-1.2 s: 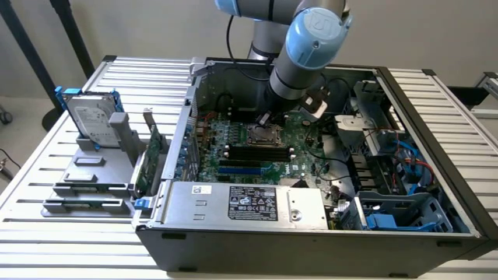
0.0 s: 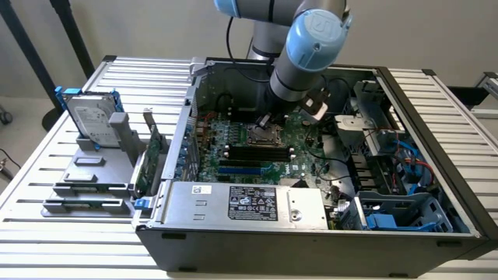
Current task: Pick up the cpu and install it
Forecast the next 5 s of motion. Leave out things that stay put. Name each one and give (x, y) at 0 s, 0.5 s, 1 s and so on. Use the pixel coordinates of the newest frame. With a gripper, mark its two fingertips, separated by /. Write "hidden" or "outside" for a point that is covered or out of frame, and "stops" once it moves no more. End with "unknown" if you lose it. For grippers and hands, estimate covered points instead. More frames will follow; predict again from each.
gripper: (268, 121)/(268, 121) (268, 122)/(268, 121) (268, 121)/(268, 121) (266, 119)/(266, 119) (261, 118)/(261, 118) (257, 118)/(257, 118) stops

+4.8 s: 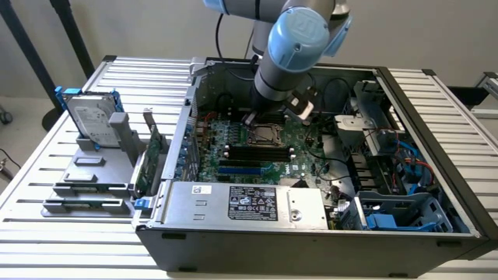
gripper: (255, 118)/(255, 118) (255, 120)/(255, 120) (256, 120)/(256, 120) (255, 121)/(255, 121) (254, 121)/(254, 121) (254, 122)/(254, 122) (254, 125)/(254, 125) (254, 128)/(254, 128) (253, 130)/(254, 129) stops

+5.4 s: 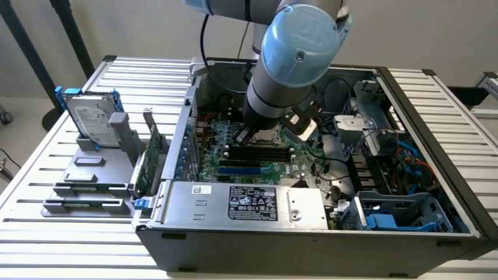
gripper: (250, 133)/(250, 133) (249, 135)/(249, 135) (248, 138)/(248, 138) (246, 140)/(247, 140) stops

